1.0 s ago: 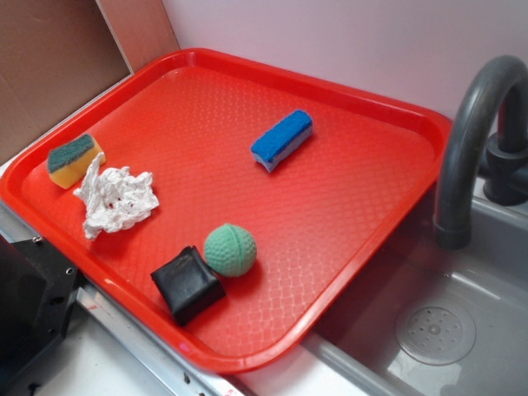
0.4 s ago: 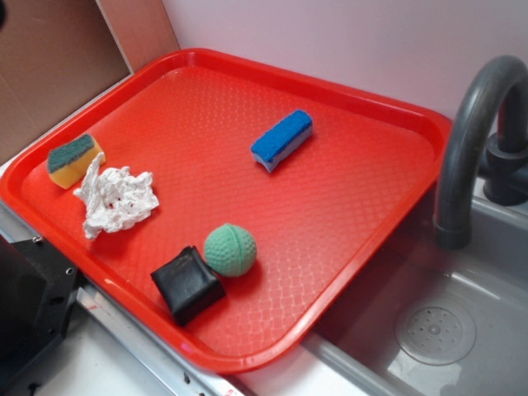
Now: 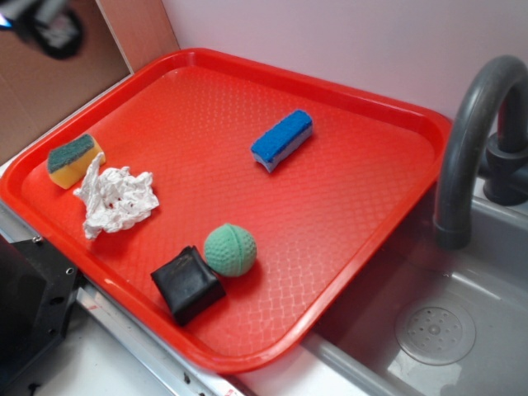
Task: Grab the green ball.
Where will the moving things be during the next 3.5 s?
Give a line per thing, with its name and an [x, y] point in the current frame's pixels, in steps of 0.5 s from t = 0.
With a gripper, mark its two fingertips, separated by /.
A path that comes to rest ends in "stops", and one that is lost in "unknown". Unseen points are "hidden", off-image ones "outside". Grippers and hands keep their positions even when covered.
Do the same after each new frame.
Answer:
green ball: [230, 250] [230, 250] [230, 250] [230, 250] [230, 250] [229, 252] [212, 187] [196, 122]
robot's right gripper: [18, 22]/[63, 41] [163, 79]/[209, 113] [218, 133]/[256, 169] [237, 188]/[264, 226] [235, 227]/[257, 273] [227, 254]/[247, 306] [226, 249]/[242, 282] [182, 86]/[203, 96]

